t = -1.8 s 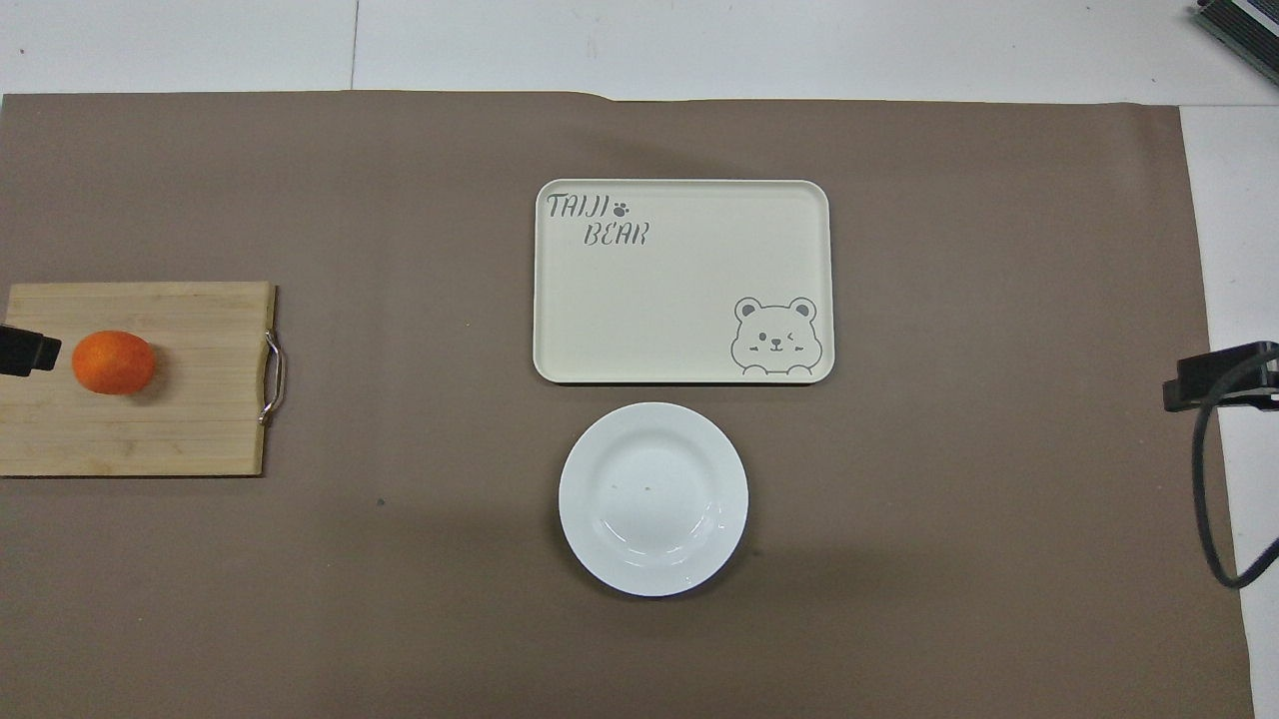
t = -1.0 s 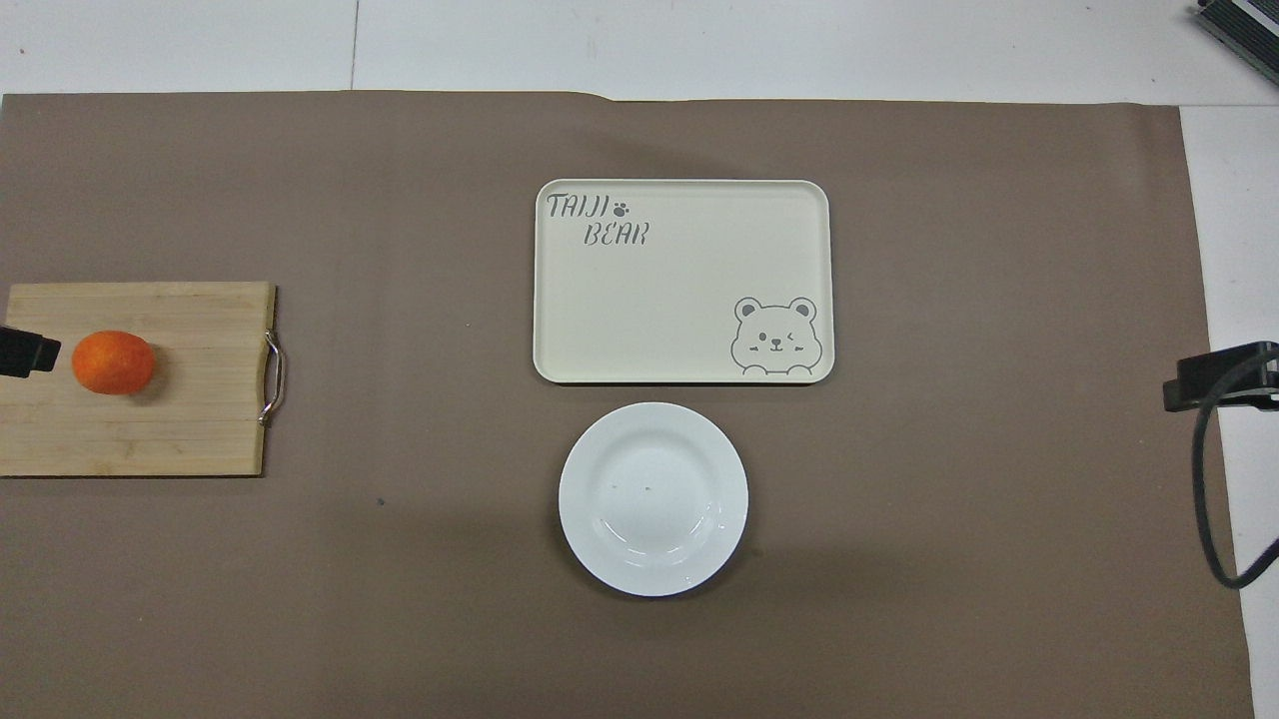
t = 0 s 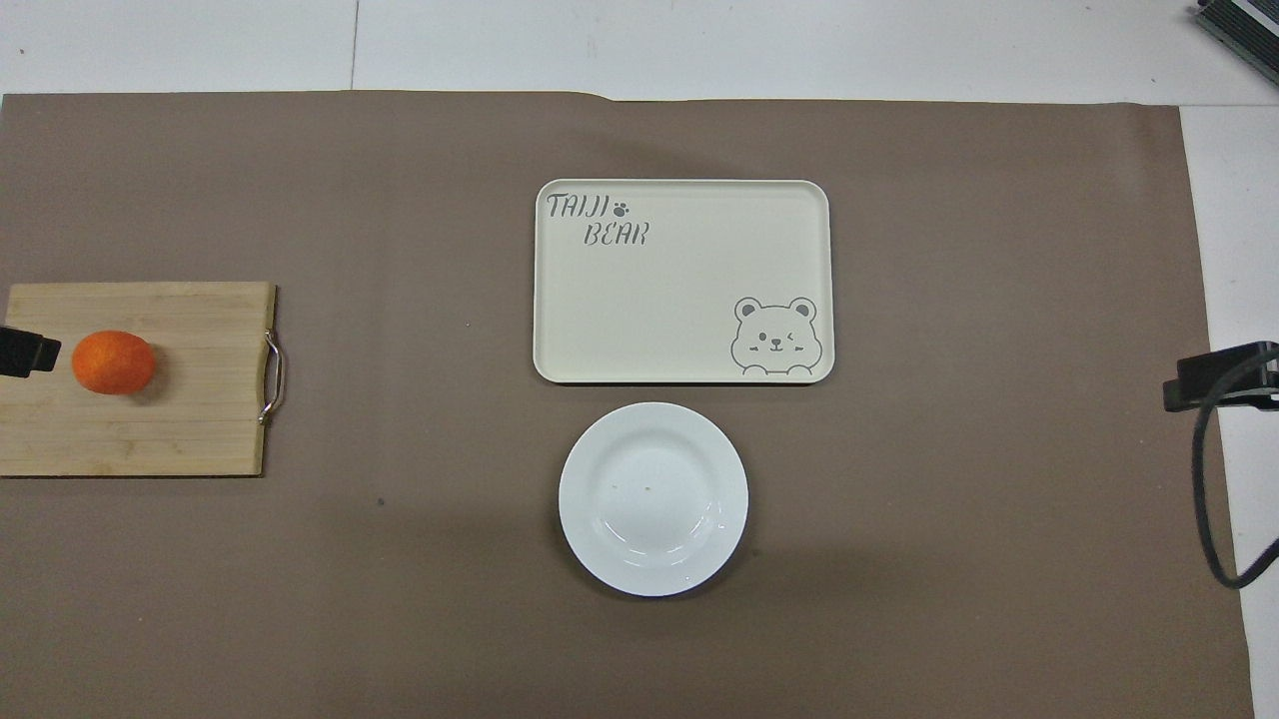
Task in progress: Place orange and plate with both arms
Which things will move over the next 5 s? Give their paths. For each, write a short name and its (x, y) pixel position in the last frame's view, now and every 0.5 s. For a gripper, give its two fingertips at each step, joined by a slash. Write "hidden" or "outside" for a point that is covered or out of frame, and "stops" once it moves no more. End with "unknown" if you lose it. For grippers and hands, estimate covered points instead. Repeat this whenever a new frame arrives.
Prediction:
robot's left gripper: (43, 348)/outside (42, 348)/outside (35, 348)/outside (30, 348)/outside (14, 346)/outside outside (44, 345)/outside (84, 347)/(3, 336) (122, 358)/(48, 350) (154, 363)/(86, 359) (159, 352)/(100, 346)

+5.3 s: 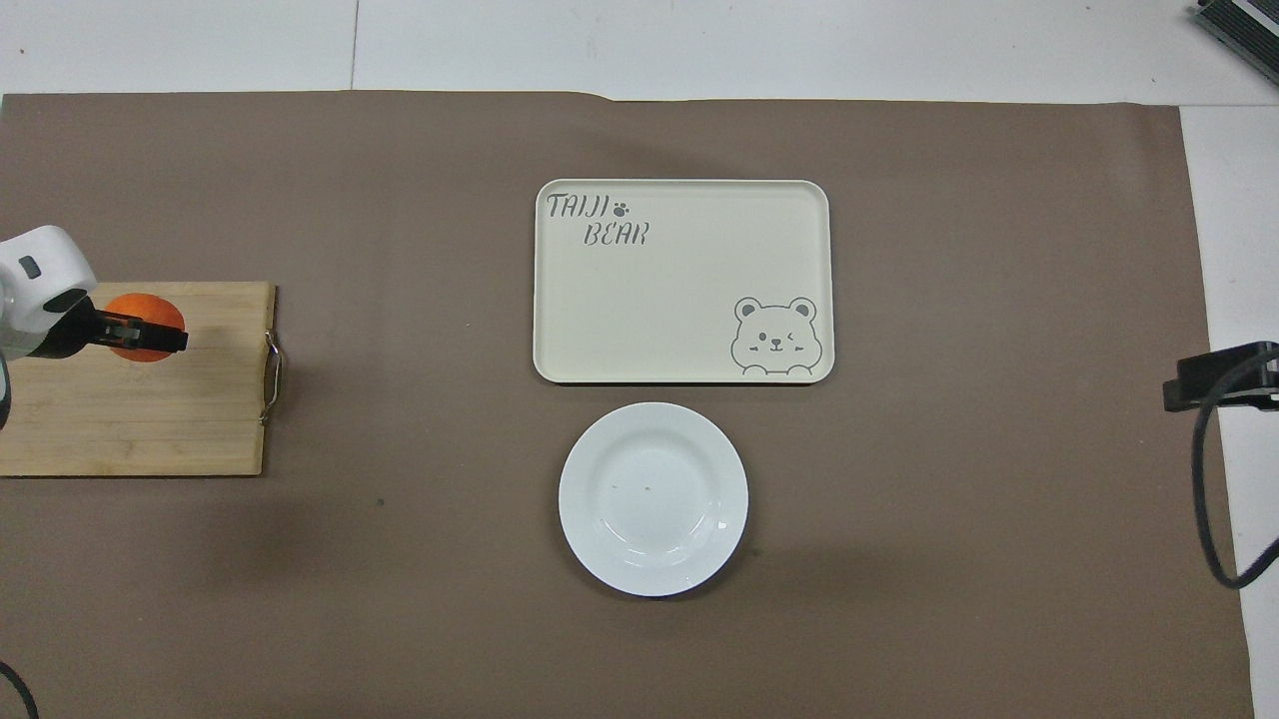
orange: (142, 328) (282, 348) (460, 390) hidden hidden hidden (652, 497) stops
robot's left gripper: (175, 335)/(114, 325) (286, 355)/(225, 338) (492, 399)/(427, 387) (655, 463)/(593, 446) (687, 502)/(627, 482) (692, 501)/(622, 478) (655, 424)/(580, 405) (442, 337)/(357, 313) (246, 323)/(139, 298) (122, 339)/(12, 316) (114, 340)/(3, 318)

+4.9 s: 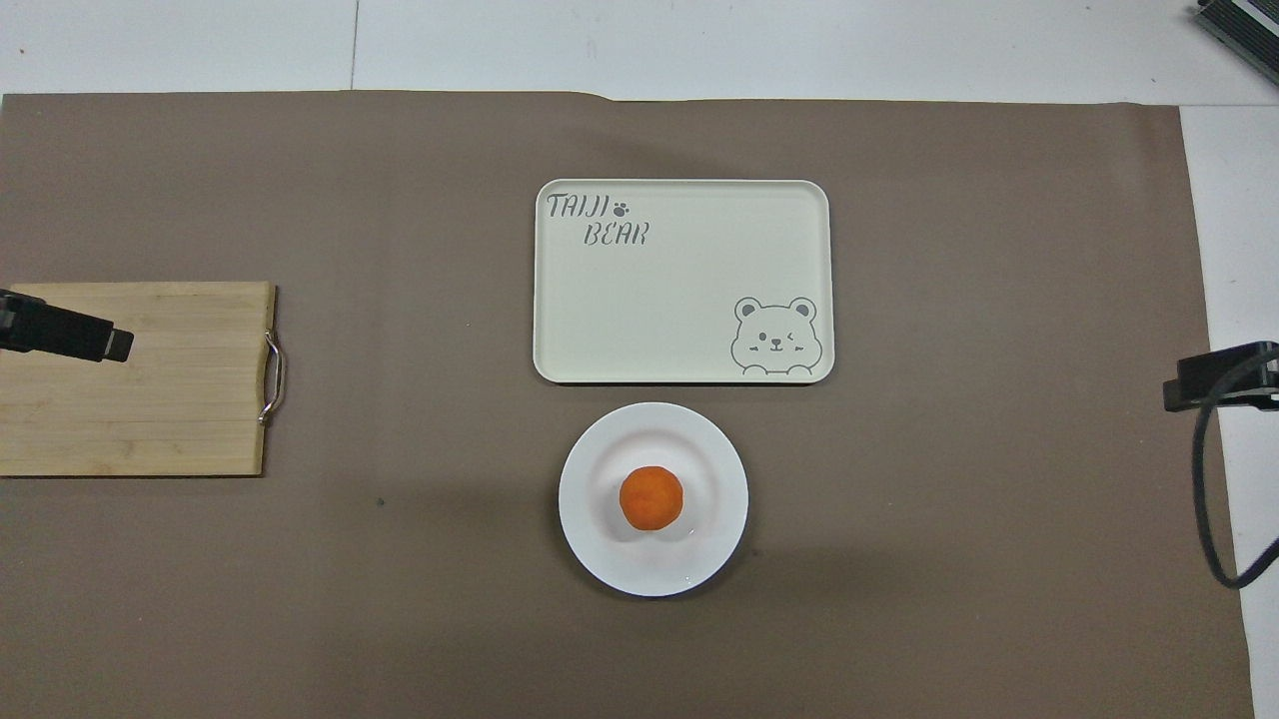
robot's left gripper: (120, 340)/(11, 317) (109, 339)/outside (107, 341)/outside (105, 341)/outside (97, 341)/outside stops
robot's right gripper: outside/(1176, 398) outside/(1176, 398) outside/(1176, 398) outside/(1176, 398) (1237, 405)/(1126, 399) (1049, 422)/(972, 411) (905, 440)/(852, 433) (838, 460)/(801, 459) (785, 469)/(761, 471) (750, 475)/(722, 474) (743, 480)/(720, 479)

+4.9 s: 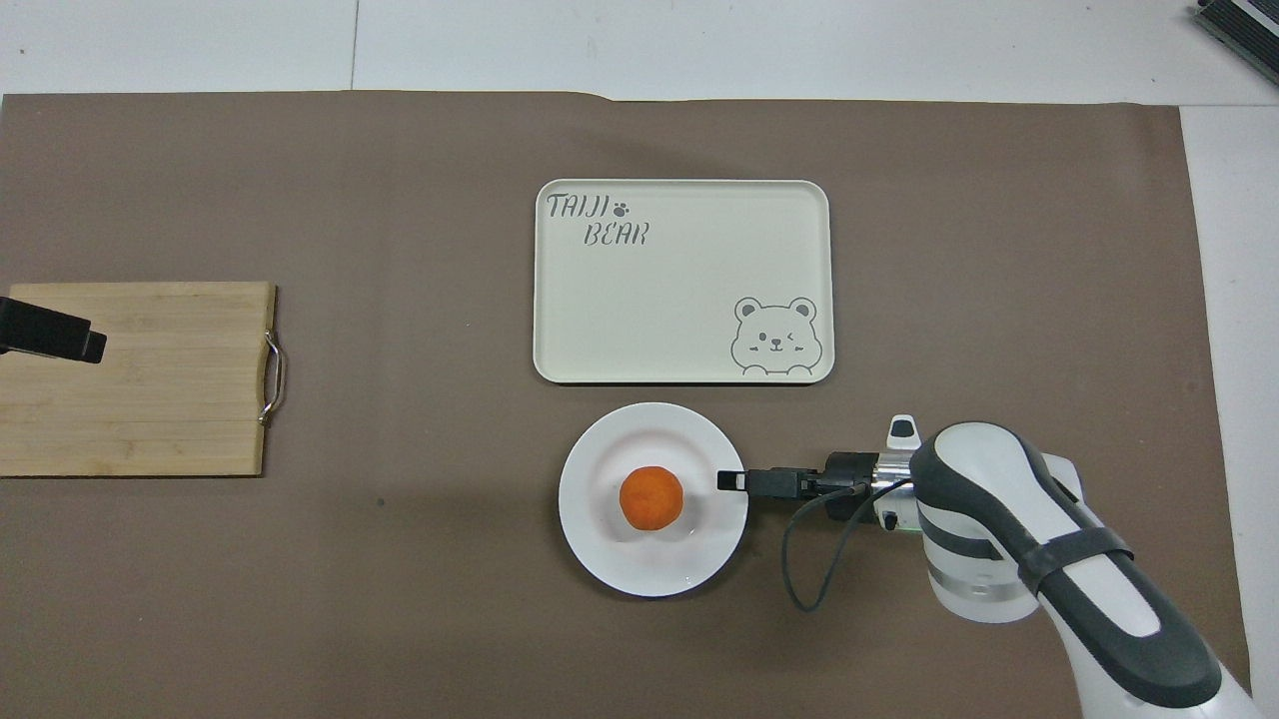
orange: (652, 497) (644, 497) (630, 465) (622, 465) (736, 423) (749, 291) (692, 217) (670, 221) (652, 235) stops
white round plate: (653, 499) (648, 499) (647, 497) (655, 490) (699, 411) (720, 325) (711, 257) (690, 261) (673, 272) stops
robot's right gripper: (748, 480)/(721, 479) (728, 483)/(719, 483) (725, 484)/(723, 484) (746, 464)/(745, 464) (781, 406)/(780, 406) (799, 330)/(798, 329) (789, 267)/(788, 265) (766, 274)/(765, 273) (746, 284)/(745, 283) (744, 287)/(742, 286) (761, 297)/(738, 280)

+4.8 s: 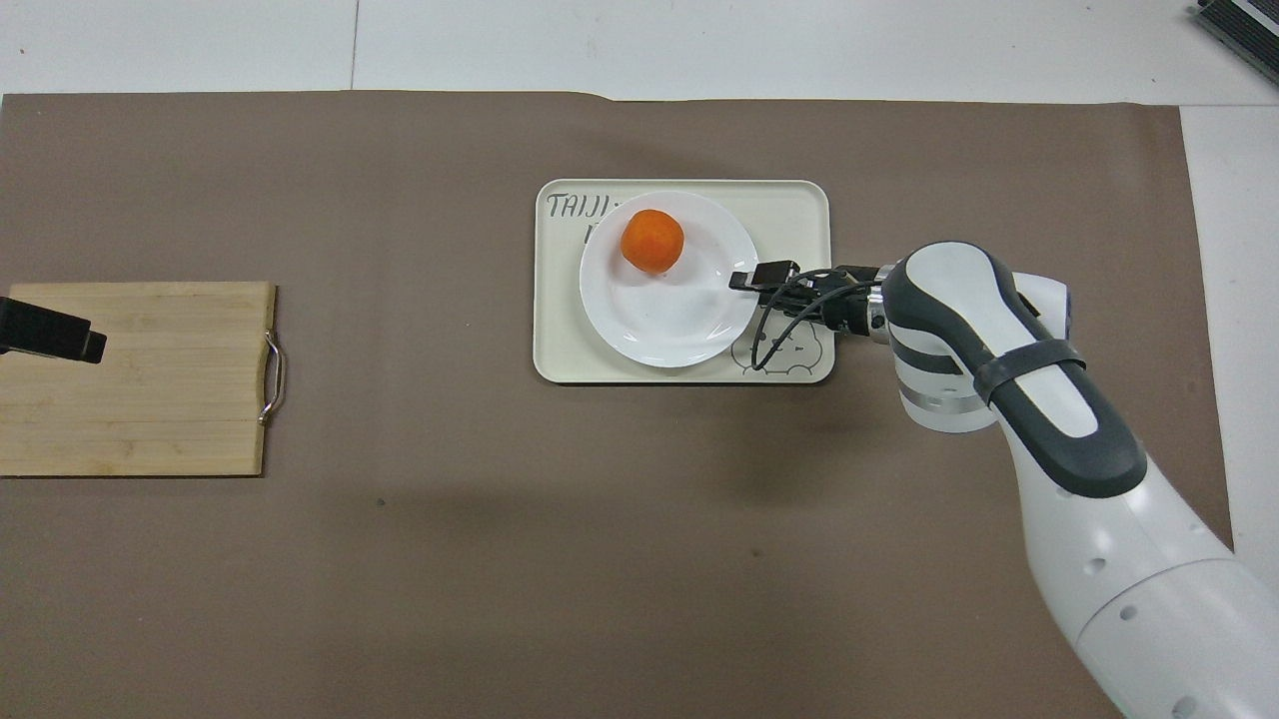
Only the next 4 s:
robot's right gripper: (750, 293)/(736, 282) (802, 288)/(761, 272) (872, 276)/(813, 269) (967, 316)/(889, 314) (1094, 374)/(999, 373) (1200, 394)/(1091, 389) (1238, 393)/(1126, 385) outside/(1187, 406) outside/(1185, 403)

